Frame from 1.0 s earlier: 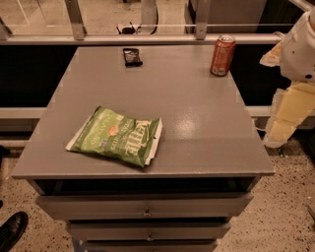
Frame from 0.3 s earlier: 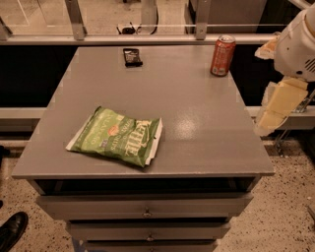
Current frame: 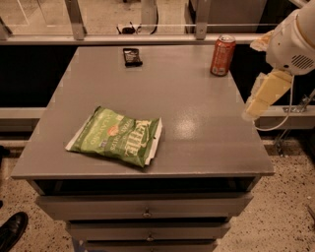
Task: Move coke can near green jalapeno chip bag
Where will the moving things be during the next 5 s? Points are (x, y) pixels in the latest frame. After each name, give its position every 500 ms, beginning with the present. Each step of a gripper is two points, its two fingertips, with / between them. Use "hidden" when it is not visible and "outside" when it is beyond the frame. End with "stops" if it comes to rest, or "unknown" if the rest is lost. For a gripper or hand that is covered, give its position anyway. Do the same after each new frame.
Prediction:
red coke can: (223, 56) (223, 56) (223, 56) (223, 56) (223, 56) (222, 56) (219, 57) (212, 52) (207, 52) (188, 79) (174, 98)
robot gripper with yellow fingers: (248, 117)/(251, 45) (237, 96)/(253, 37) (229, 80)/(253, 34) (222, 75)/(248, 37) (217, 70)/(240, 39) (213, 63)/(228, 41) (210, 56)/(217, 44) (204, 52)/(209, 40) (200, 53)/(205, 39) (183, 83)/(185, 63) (169, 103)/(170, 80)

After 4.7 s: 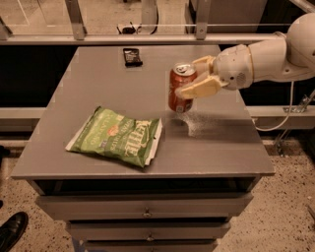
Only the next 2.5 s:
red coke can: (182, 88) (170, 103) (157, 118) stops
green jalapeno chip bag: (117, 136) (112, 141) (107, 146) stops
robot gripper with yellow fingers: (177, 93)/(179, 70) (165, 109)/(165, 85) (153, 125)/(152, 99) (154, 130)/(151, 99) (173, 134)/(163, 88) (191, 135)/(175, 78)

